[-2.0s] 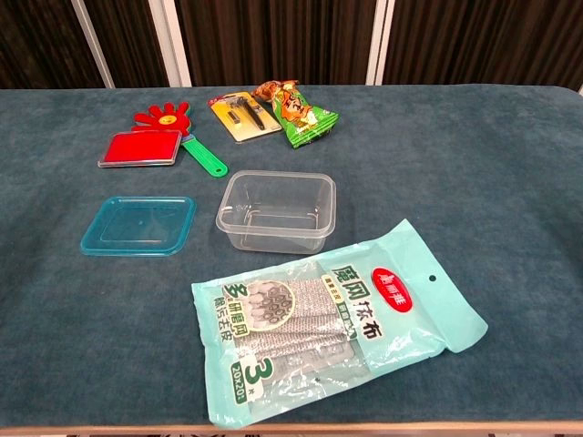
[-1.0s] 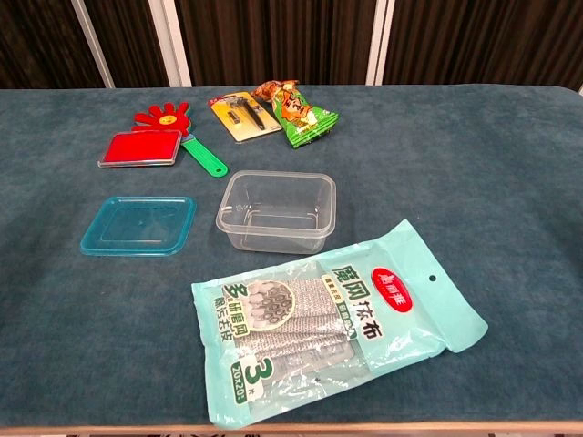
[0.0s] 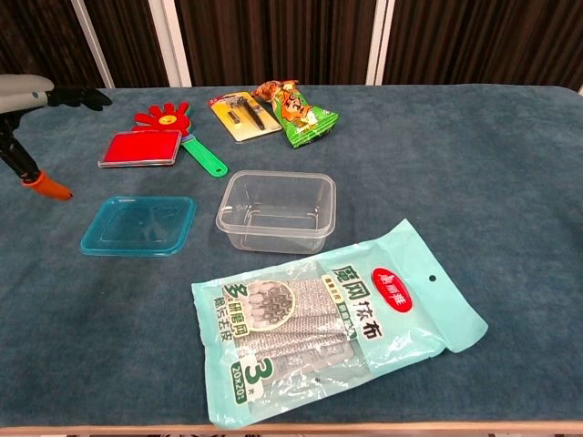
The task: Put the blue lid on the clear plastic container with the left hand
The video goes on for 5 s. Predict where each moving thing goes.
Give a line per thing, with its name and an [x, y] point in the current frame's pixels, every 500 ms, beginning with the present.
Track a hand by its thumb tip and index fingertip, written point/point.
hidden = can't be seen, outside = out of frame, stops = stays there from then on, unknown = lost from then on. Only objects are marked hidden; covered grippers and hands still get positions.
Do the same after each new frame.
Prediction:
blue plastic lid: [139, 226] [139, 226] [139, 226] [139, 226] [139, 226] [138, 226] [138, 226] [139, 225] [146, 208] [174, 169] [233, 146]
left robot hand: [70, 196]/[101, 109] [108, 245]/[140, 166] [120, 257]/[151, 182] [123, 260]/[155, 187] [125, 261]/[154, 195] [126, 262]/[153, 195] [128, 263]/[155, 195] [128, 262]/[156, 194] [135, 246]/[161, 177] [161, 208]/[189, 137] [220, 183]/[250, 117]

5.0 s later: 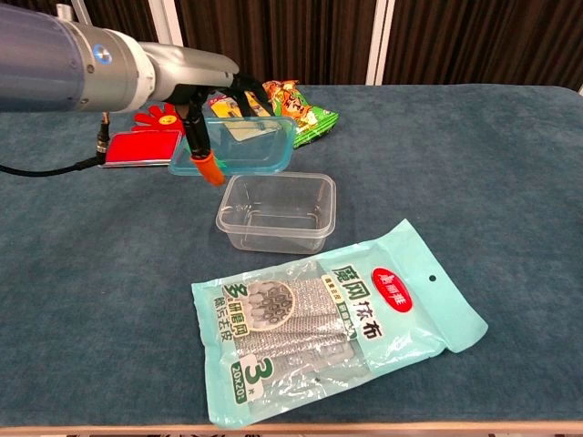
blue plastic lid: [233, 146] [266, 178] [268, 185] [272, 192] [276, 196] stops
left robot hand: [220, 183]/[250, 117] [256, 214]/[275, 148] [257, 223]/[278, 155] [261, 231]/[282, 162] [265, 235]/[286, 165] [267, 239]/[289, 168] [269, 240]/[290, 169] [268, 240]/[284, 168] [268, 239]/[284, 168] [268, 242]/[284, 170] [264, 243]/[283, 165]

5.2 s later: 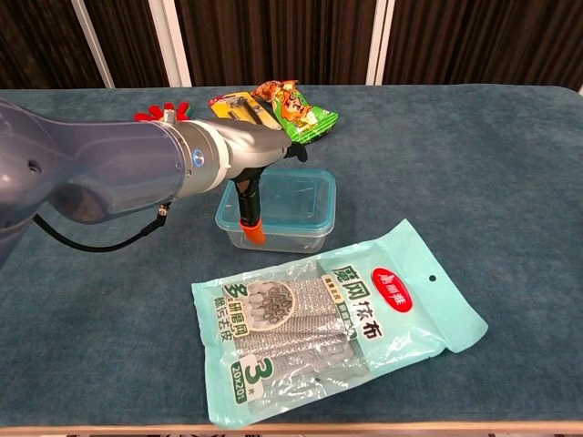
left robot hand: [261, 243]/[282, 163] [275, 211]/[300, 137] [301, 161]/[307, 133] [313, 143]/[312, 137] [322, 158]/[323, 155] [327, 173]/[328, 170] [326, 181]/[327, 178] [327, 184]/[328, 181] [329, 177]/[331, 173] [328, 176]/[331, 173] [311, 202]/[314, 198]

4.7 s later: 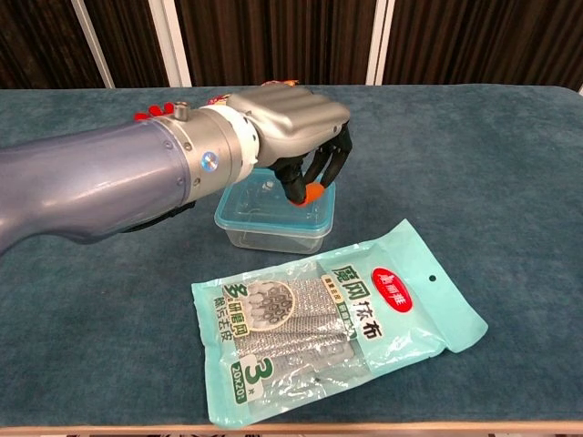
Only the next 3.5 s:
blue plastic lid: [276, 201] [276, 201] [276, 202] [282, 207] [284, 210] [277, 205] [275, 200] [275, 200]
left robot hand: [321, 188]/[324, 186] [304, 210]/[308, 206] [313, 218]/[317, 215] [318, 228]/[322, 224] [320, 234]/[323, 229] [312, 222]/[316, 218] [187, 107]/[198, 45] outside

